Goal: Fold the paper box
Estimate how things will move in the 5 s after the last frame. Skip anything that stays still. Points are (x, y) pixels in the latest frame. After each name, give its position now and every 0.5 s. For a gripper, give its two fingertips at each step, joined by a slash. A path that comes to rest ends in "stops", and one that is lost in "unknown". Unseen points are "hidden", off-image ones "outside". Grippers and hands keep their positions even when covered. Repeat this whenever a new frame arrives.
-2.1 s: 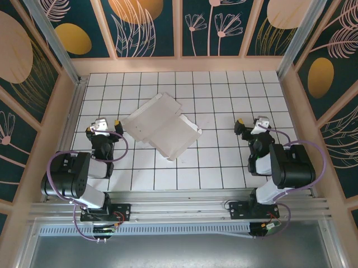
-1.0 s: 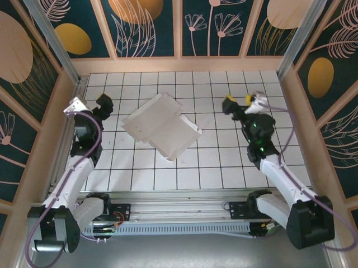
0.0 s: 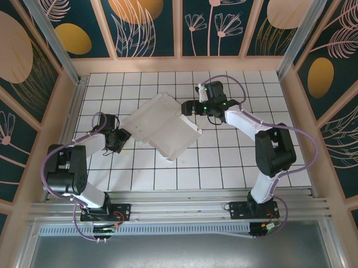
white paper box: (162, 127) (163, 126) (165, 125) (169, 120) (175, 114) (176, 110) (176, 111) (176, 115) (173, 118) (170, 119) (170, 119)
robot's left gripper: (124, 146)/(129, 137) (127, 135)/(136, 123) (131, 133)/(137, 125) (139, 118)/(139, 118) (146, 103)/(146, 103) (147, 98)/(148, 98) (136, 89)/(143, 88) (157, 101)/(161, 92) (168, 97)/(171, 88) (170, 93)/(170, 92) (172, 95)/(172, 95)
robot's right gripper: (183, 109)/(198, 108) (183, 109)/(198, 109) (183, 107)/(198, 107) (199, 97)/(213, 99) (196, 96)/(207, 96) (199, 93)/(199, 93) (202, 94)/(202, 94) (204, 108)/(205, 108) (200, 112)/(201, 112) (197, 116)/(198, 116) (189, 119)/(204, 111)

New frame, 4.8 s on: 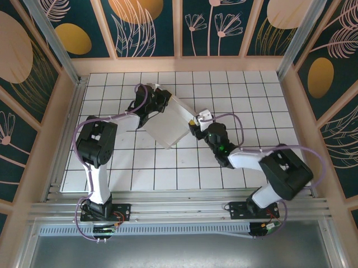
robot's left gripper: (171, 95)/(171, 95) (173, 95)/(173, 95) (174, 95)/(174, 95) (174, 96)/(174, 95) (171, 101)/(174, 94) (151, 77)/(162, 75) (158, 84)/(168, 87) (163, 87)/(171, 89) (168, 90)/(172, 90) (168, 92)/(172, 92) (167, 93)/(172, 93)
robot's right gripper: (192, 120)/(203, 116) (191, 87)/(203, 83) (182, 96)/(189, 98) (180, 100)/(184, 101) (179, 101)/(183, 102) (179, 101)/(183, 102) (179, 101)/(183, 102) (179, 102)/(183, 103) (179, 101)/(183, 103) (177, 95)/(183, 97) (173, 98)/(178, 100)

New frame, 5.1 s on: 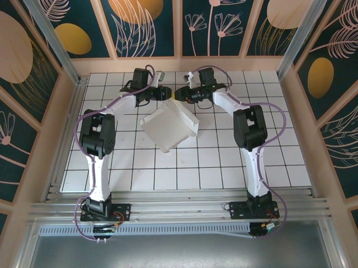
robot's left gripper: (167, 93)/(172, 93) (156, 90)/(165, 91) (149, 108)/(158, 108) (158, 105)/(164, 104) (160, 107)/(166, 105) (162, 105)/(168, 103) (166, 104)/(168, 104) (165, 104)/(169, 105) (163, 96)/(170, 98) (166, 101)/(174, 103) (168, 102)/(173, 104)
robot's right gripper: (173, 98)/(177, 100) (173, 98)/(177, 100) (173, 98)/(177, 100) (173, 98)/(177, 100) (173, 98)/(177, 100) (173, 99)/(177, 100) (172, 99)/(177, 100) (176, 98)/(180, 99) (176, 98)/(181, 99) (177, 97)/(182, 99) (184, 97)/(188, 98)

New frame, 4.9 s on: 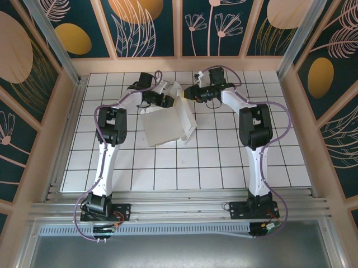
white paper box: (169, 119) (169, 120) (170, 122) (175, 127) (173, 124) (169, 120) (173, 112) (175, 114) (176, 119) stops
robot's left gripper: (168, 102)/(174, 104) (169, 103)/(171, 103) (169, 107)/(171, 107) (173, 113)/(173, 113) (172, 105)/(172, 105) (172, 98)/(172, 98) (163, 85)/(172, 88) (164, 85)/(172, 95) (172, 78)/(178, 94) (175, 89)/(177, 95) (175, 96)/(175, 96)
robot's right gripper: (182, 97)/(186, 98) (187, 98)/(191, 100) (187, 97)/(191, 99) (181, 101)/(185, 102) (179, 105)/(184, 105) (180, 107)/(185, 107) (185, 99)/(188, 99) (187, 100)/(189, 99) (187, 104)/(190, 102) (187, 103)/(189, 102) (183, 101)/(188, 98)

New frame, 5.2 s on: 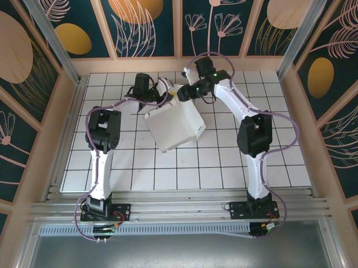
white paper box: (175, 121) (173, 121) (173, 120) (171, 120) (171, 123) (172, 126) (171, 127) (170, 128) (169, 129) stops
robot's left gripper: (175, 94)/(175, 94) (176, 96)/(176, 96) (175, 95)/(175, 95) (177, 94)/(178, 96) (180, 94)/(181, 95) (173, 98)/(181, 104) (167, 98)/(174, 104) (153, 83)/(158, 84) (153, 88)/(156, 87) (161, 101)/(162, 100) (166, 104)/(166, 103)
robot's right gripper: (179, 97)/(188, 94) (194, 90)/(200, 92) (186, 98)/(189, 99) (186, 98)/(189, 99) (186, 99)/(188, 99) (182, 101)/(184, 101) (179, 103)/(182, 103) (178, 104)/(181, 104) stops

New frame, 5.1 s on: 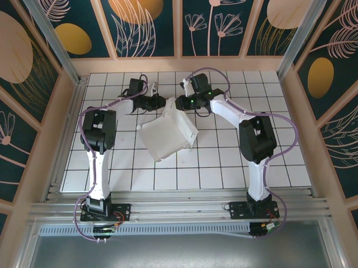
white paper box: (168, 131) (172, 135) (173, 139) (171, 139) (168, 138) (168, 138) (167, 140) (166, 140) (165, 140) (160, 138) (154, 136)
robot's left gripper: (167, 104)/(167, 104) (168, 110)/(171, 109) (160, 109)/(166, 112) (155, 113)/(159, 117) (159, 114)/(163, 119) (137, 94)/(144, 101) (148, 105)/(151, 113) (154, 108)/(156, 115) (160, 110)/(160, 115) (164, 111)/(164, 115) (167, 112)/(167, 114)
robot's right gripper: (176, 105)/(179, 105) (177, 107)/(180, 107) (174, 110)/(177, 110) (173, 109)/(176, 109) (173, 109)/(176, 109) (172, 110)/(176, 109) (171, 111)/(174, 110) (170, 111)/(174, 110) (170, 111)/(174, 110) (170, 111)/(174, 111) (172, 114)/(177, 114)

